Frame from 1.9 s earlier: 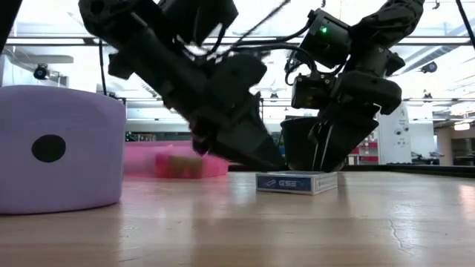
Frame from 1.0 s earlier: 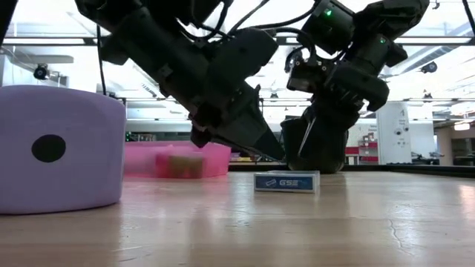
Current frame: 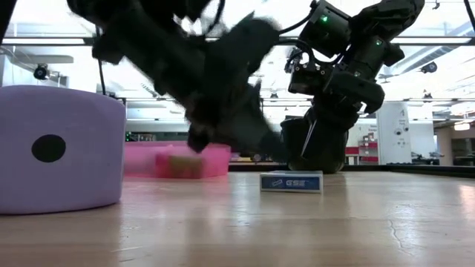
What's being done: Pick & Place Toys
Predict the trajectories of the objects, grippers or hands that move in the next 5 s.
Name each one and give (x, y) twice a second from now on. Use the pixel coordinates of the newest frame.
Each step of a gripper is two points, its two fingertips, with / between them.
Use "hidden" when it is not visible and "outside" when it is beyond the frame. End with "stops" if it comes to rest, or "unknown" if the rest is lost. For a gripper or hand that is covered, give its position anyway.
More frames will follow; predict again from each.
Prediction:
blue GSE playing card box: (292, 182) (293, 181) (292, 181) (313, 182) (364, 186) (376, 186) (376, 186) (369, 185) (361, 184) (352, 182) (352, 182)
robot's left gripper: (286, 165)/(286, 165) (284, 177)/(285, 177) (277, 187)/(277, 187) (275, 191)/(275, 191) (267, 200)/(267, 200) (292, 181)/(292, 181) (325, 155)/(325, 155) (324, 172)/(324, 172) (303, 190)/(303, 190) (299, 195)/(299, 195) (315, 174)/(315, 174)
robot's right gripper: (306, 157)/(305, 157) (303, 155)/(302, 156) (303, 145)/(303, 146) (316, 104)/(309, 117) (314, 127)/(307, 142) (340, 101)/(320, 118) (334, 98)/(313, 108) (357, 120)/(333, 127) (375, 99)/(351, 109) (384, 110)/(361, 121) (392, 163)/(369, 162)

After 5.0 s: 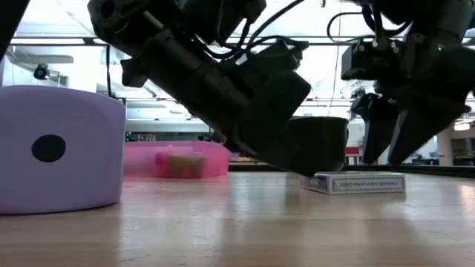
blue GSE playing card box: (352, 182) (352, 182) (350, 180) (345, 174) (344, 172) (342, 170) (342, 169) (348, 175) (353, 179) (350, 173) (351, 177)
robot's left gripper: (315, 174)/(315, 174) (322, 159)/(322, 159) (313, 175)/(313, 175) (306, 182)/(306, 182) (304, 184)/(304, 184) (303, 186)/(303, 186) (303, 186)/(303, 186) (303, 186)/(303, 186) (301, 188)/(301, 188) stops
robot's right gripper: (392, 163)/(369, 162) (391, 168)/(368, 163) (391, 167)/(367, 162) (395, 151)/(372, 150) (386, 134)/(369, 140) (372, 124)/(363, 143) (370, 131)/(367, 153) (359, 145)/(355, 169) (366, 156)/(360, 179) (372, 152)/(367, 174) (363, 162)/(358, 185)

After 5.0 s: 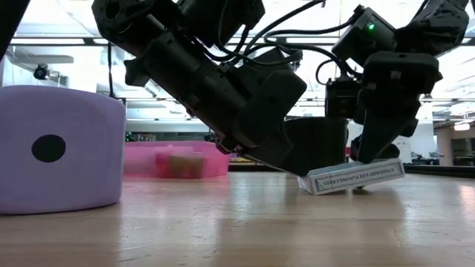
blue GSE playing card box: (351, 177) (354, 169) (346, 148) (360, 121) (407, 46) hidden hidden hidden hidden hidden hidden
robot's left gripper: (300, 189)/(300, 189) (300, 187)/(300, 187) (322, 150)/(322, 150) (283, 34)/(283, 34) (249, 28)/(249, 28) (249, 31)/(249, 31) (249, 40)/(249, 40) (249, 50)/(249, 50) stops
robot's right gripper: (363, 162)/(358, 185) (359, 156)/(356, 163) (350, 127)/(346, 131) (362, 114)/(356, 118) outside/(432, 10) outside outside outside outside outside outside

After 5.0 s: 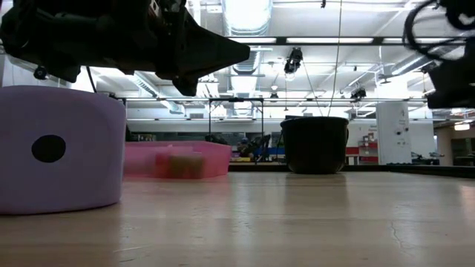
white playing card box with red logo: hidden (474, 183) (459, 182) (459, 182) (439, 182) (379, 180) (379, 180) (379, 180) (322, 179) (277, 179) (277, 179)
robot's left gripper: (250, 52)/(250, 52) (250, 53)/(250, 53) (250, 54)/(250, 54) (249, 62)/(249, 62) (250, 63)/(250, 63) (249, 69)/(249, 69) (248, 74)/(248, 74) (249, 78)/(249, 78) (249, 82)/(249, 82) (246, 93)/(246, 93) (246, 97)/(246, 97)
robot's right gripper: outside outside (382, 158)/(382, 158) (443, 152)/(443, 152) (437, 184)/(437, 184) (299, 140)/(299, 140) (280, 79)/(280, 79) (370, 146)/(370, 146) (349, 180)/(349, 180) (263, 126)/(263, 126) (296, 77)/(294, 79)

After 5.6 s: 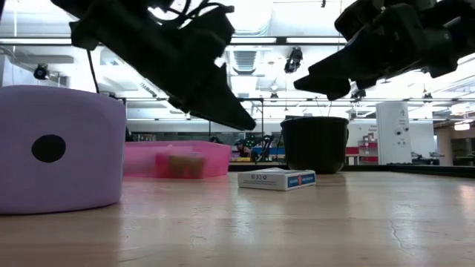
robot's left gripper: (247, 127)/(254, 127) (260, 161)/(260, 162) (259, 177)/(259, 177) (250, 198)/(250, 198) (261, 165)/(261, 166) (261, 167)/(261, 168) (256, 185)/(256, 186) (251, 192)/(251, 192) stops
robot's right gripper: (309, 72)/(296, 85) (300, 74)/(288, 86) (300, 76)/(288, 88) (300, 75)/(288, 88) (301, 82)/(290, 94) (300, 81)/(290, 94) (300, 81)/(290, 93) (301, 81)/(290, 95) (308, 121)/(305, 135) (327, 144)/(326, 163) (308, 161)/(308, 182)

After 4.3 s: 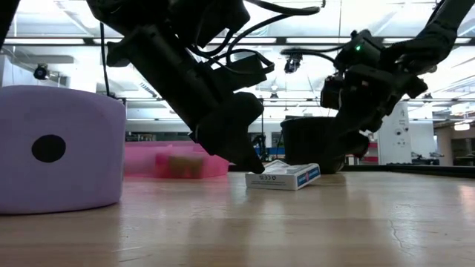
white playing card box with red logo: (283, 176) (283, 175) (283, 175) (283, 173) (283, 169) (273, 159) (250, 138) (270, 90) (331, 33) hidden hidden
robot's left gripper: (251, 192)/(251, 193) (250, 193)/(250, 193) (250, 194)/(250, 194) (250, 194)/(250, 195) (260, 178)/(260, 179) (282, 99)/(282, 99) outside (185, 22)/(185, 22) (185, 26)/(185, 26) (186, 31)/(185, 30) (186, 31)/(185, 31)
robot's right gripper: (325, 138)/(323, 157) (314, 151)/(314, 170) (302, 161)/(301, 184) (302, 168)/(299, 180) (300, 169)/(299, 172) (295, 155)/(293, 158) (272, 138)/(270, 140) (268, 95)/(266, 97) (348, 36)/(342, 40) outside outside

